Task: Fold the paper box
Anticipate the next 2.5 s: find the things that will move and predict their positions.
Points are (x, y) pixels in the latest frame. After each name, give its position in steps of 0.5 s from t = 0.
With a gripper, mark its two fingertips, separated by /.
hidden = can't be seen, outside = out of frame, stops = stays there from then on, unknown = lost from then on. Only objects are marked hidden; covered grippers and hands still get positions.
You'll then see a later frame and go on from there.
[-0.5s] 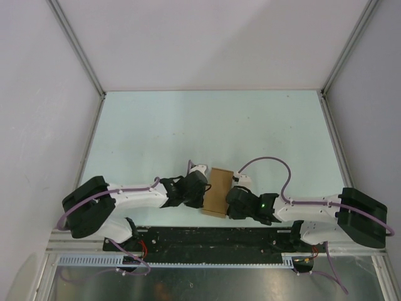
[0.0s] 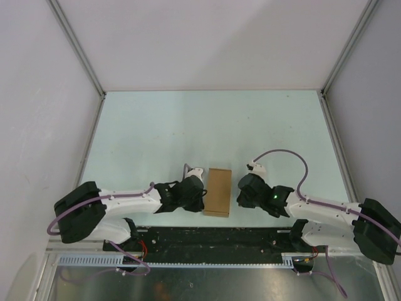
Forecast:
brown paper box: (218, 193) (218, 193) (215, 188) (212, 185) stops
robot's left gripper: (203, 207)/(203, 207) (204, 199)/(204, 199) (204, 194)/(204, 194) (186, 178)/(197, 179) (168, 178)/(187, 177) (159, 174)/(179, 172)
robot's right gripper: (238, 199)/(238, 199) (237, 196)/(237, 196) (229, 190)/(229, 190) (232, 181)/(233, 181) (247, 173)/(263, 175) (262, 172)/(283, 177)

